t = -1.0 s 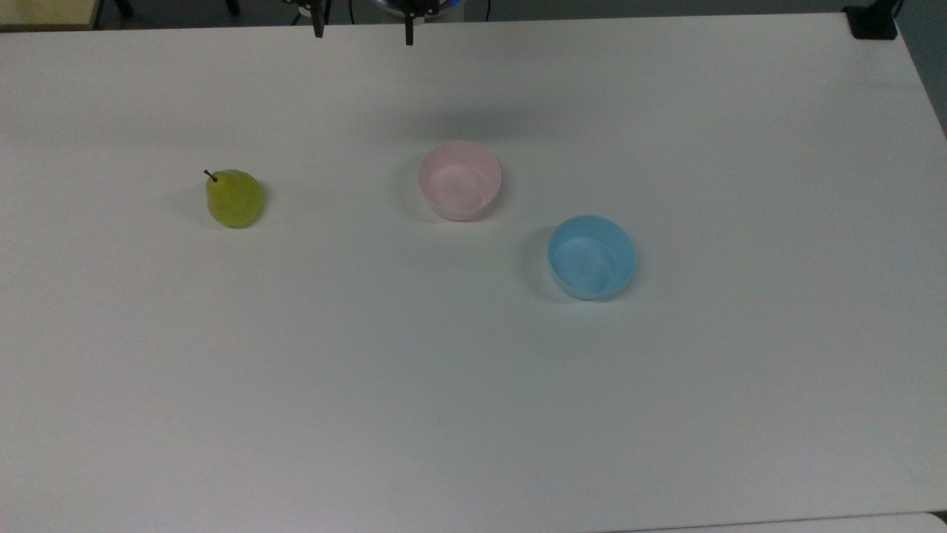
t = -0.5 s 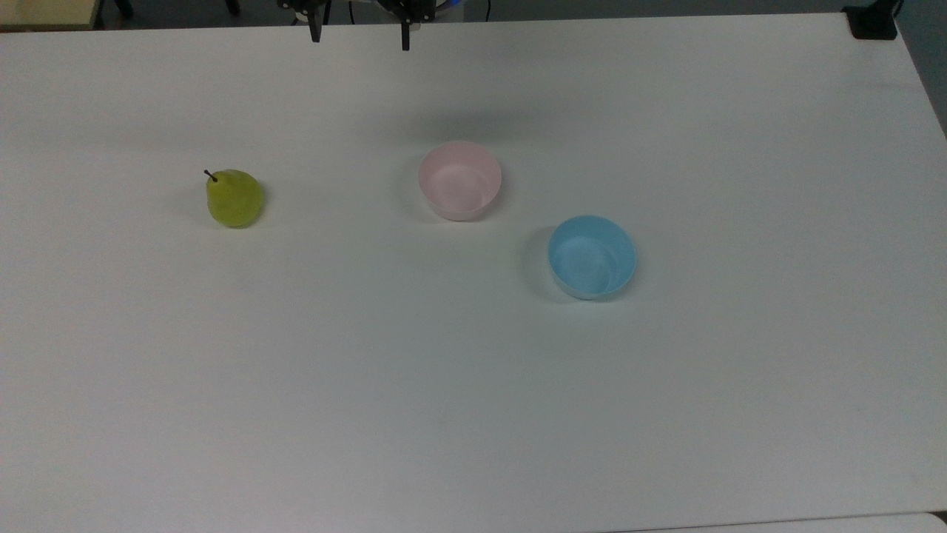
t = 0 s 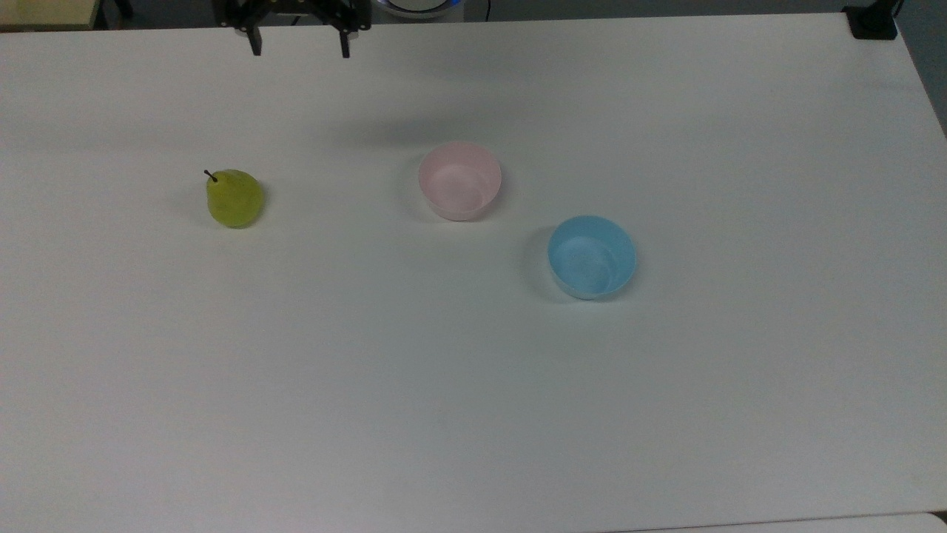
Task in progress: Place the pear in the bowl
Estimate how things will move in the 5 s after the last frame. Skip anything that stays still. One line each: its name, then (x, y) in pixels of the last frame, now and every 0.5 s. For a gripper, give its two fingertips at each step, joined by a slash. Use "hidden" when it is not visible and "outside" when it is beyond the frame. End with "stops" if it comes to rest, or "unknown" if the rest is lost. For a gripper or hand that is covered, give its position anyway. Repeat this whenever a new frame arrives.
green pear: (235, 198) (235, 198) (235, 198) (235, 198) (238, 196) (297, 174) (407, 171) (449, 173) (457, 185) stops
black robot gripper: (257, 55)/(346, 58) (191, 102)/(275, 104) (184, 167)/(258, 170) (191, 197)/(254, 198) (210, 199)/(258, 200) (271, 179)/(321, 179) (383, 176)/(431, 177) (424, 178)/(471, 178) (432, 188)/(483, 188) (413, 165)/(486, 168) (360, 92)/(444, 101)

